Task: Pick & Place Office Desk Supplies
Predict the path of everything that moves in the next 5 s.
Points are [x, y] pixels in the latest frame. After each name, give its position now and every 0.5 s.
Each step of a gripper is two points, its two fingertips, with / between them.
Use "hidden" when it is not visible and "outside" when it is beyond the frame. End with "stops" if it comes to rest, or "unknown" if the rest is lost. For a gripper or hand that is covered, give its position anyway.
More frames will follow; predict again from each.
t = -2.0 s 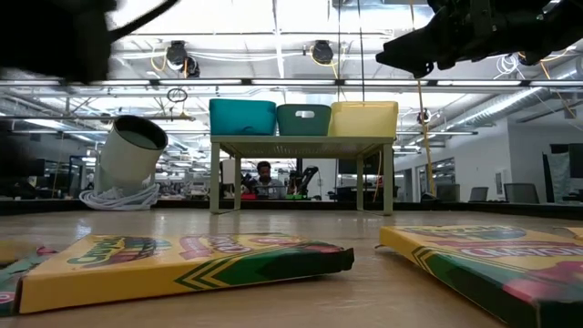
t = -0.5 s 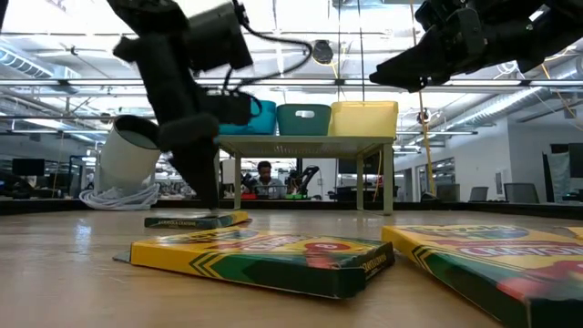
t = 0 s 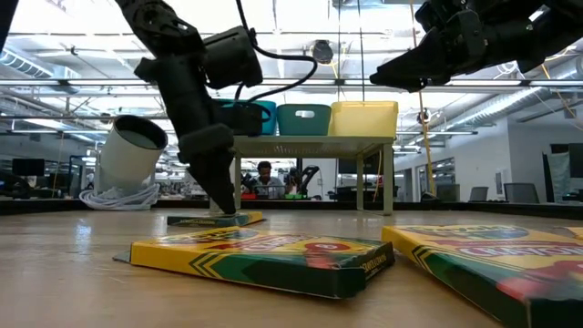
yellow and green crayon box: [216, 220] [243, 220] [246, 219] [248, 217] [247, 219] [250, 220] [252, 220] [251, 220] [250, 220] [252, 220] [261, 220]
robot's left gripper: [224, 216]/[225, 219] [235, 236]/[236, 236] [237, 235]/[237, 235] [243, 232]/[243, 232] [257, 170]/[257, 170] [216, 214]/[222, 210] [218, 223]/[220, 220] [219, 227]/[219, 227] [235, 215]/[235, 215] [241, 198]/[241, 198] [254, 183]/[258, 179]

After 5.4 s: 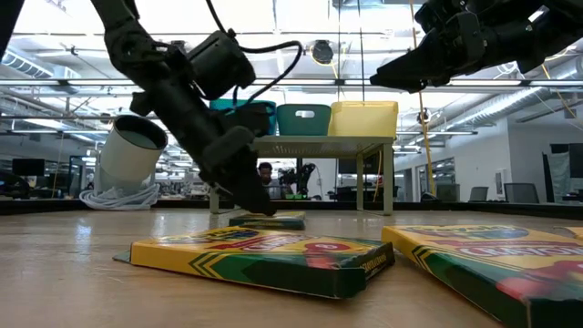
yellow and green crayon box: [268, 220] [271, 220] [273, 218] [262, 220] [258, 220] [270, 220] [285, 219] [292, 218] [271, 220] [272, 221] [276, 219]
robot's left gripper: [254, 225]/[260, 226] [248, 243]/[249, 243] [250, 241]/[250, 241] [259, 195]/[259, 195] [247, 204]/[247, 204] [249, 228]/[251, 229] [246, 241]/[246, 242] [250, 223]/[250, 223] [256, 198]/[256, 197] [247, 222]/[253, 213] [240, 245]/[243, 243]

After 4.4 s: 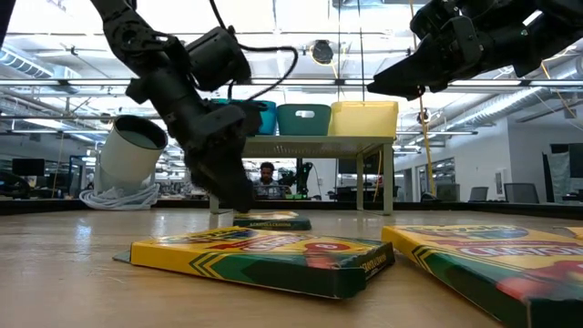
yellow and green crayon box: [271, 220] [275, 220] [278, 216] [275, 216] [264, 218] [255, 220] [256, 220] [255, 217] [257, 217] [261, 219] [263, 219]
robot's left gripper: [249, 211]/[255, 203] [240, 244]/[244, 242] [241, 244]/[241, 244] [251, 220]/[251, 220] [258, 186]/[258, 186] [237, 204]/[240, 204] [237, 217]/[240, 218] [237, 222]/[237, 223] [245, 203]/[245, 203] [248, 202]/[249, 202] [246, 210]/[247, 212]

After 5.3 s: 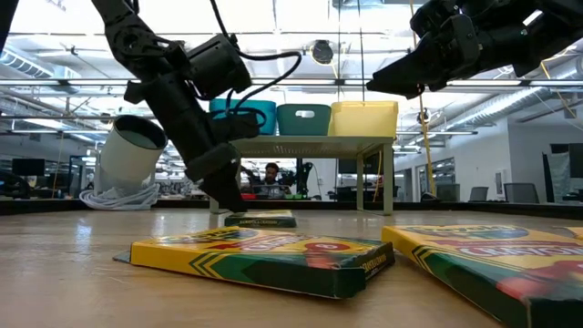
yellow and green crayon box: [261, 219] [275, 220] [284, 216] [297, 190] [313, 150] [330, 97] [345, 53] [348, 49] [346, 50] stops
robot's left gripper: [246, 213]/[247, 214] [251, 220]/[252, 221] [256, 216]/[256, 216] [282, 162]/[282, 162] [286, 106]/[286, 106] [304, 58]/[304, 58] [315, 10]/[315, 10] stops
robot's right gripper: [373, 78]/[368, 86] [373, 78]/[368, 86] [373, 78]/[368, 86] [373, 78]/[368, 86] [373, 77]/[367, 85] [372, 65]/[364, 79] [374, 57]/[356, 78] [381, 64]/[364, 85] [383, 52]/[364, 74] [378, 20]/[359, 43] [363, 27]/[348, 49]

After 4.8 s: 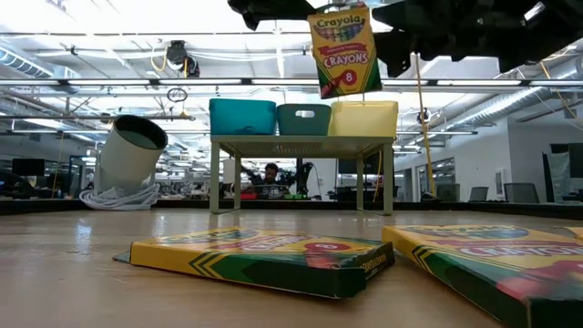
yellow and green crayon box: [345, 52] [344, 54] [343, 56] [343, 56] [343, 56] [351, 61] [349, 29] [351, 56] [358, 93] [360, 98] [361, 107]
robot's left gripper: [313, 13]/[313, 13] [313, 15]/[313, 15] [312, 18]/[312, 17] [312, 18]/[312, 18] [314, 15]/[314, 13] outside [226, 11]/[226, 2] [223, 36]/[223, 28] stops
robot's right gripper: [371, 17]/[355, 40] [354, 25]/[340, 47] [350, 27]/[340, 41] [347, 31]/[343, 37] [346, 33]/[344, 36] [352, 40]/[350, 42] [354, 11]/[353, 14] [358, 47]/[358, 49] [359, 78]/[359, 80] stops

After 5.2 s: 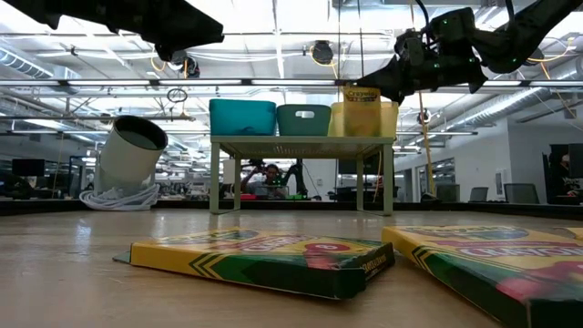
robot's left gripper: [223, 35]/[224, 27] [223, 35]/[224, 27] [223, 35]/[224, 27] [223, 35]/[224, 27] [223, 35]/[224, 27] [224, 37]/[224, 28] [239, 76]/[241, 68] [249, 84]/[251, 76] stops
robot's right gripper: [358, 81]/[358, 84] [358, 82]/[358, 84] [357, 76]/[358, 77] [355, 38]/[355, 40] [363, 7]/[360, 11] outside outside/[523, 102] outside outside outside outside

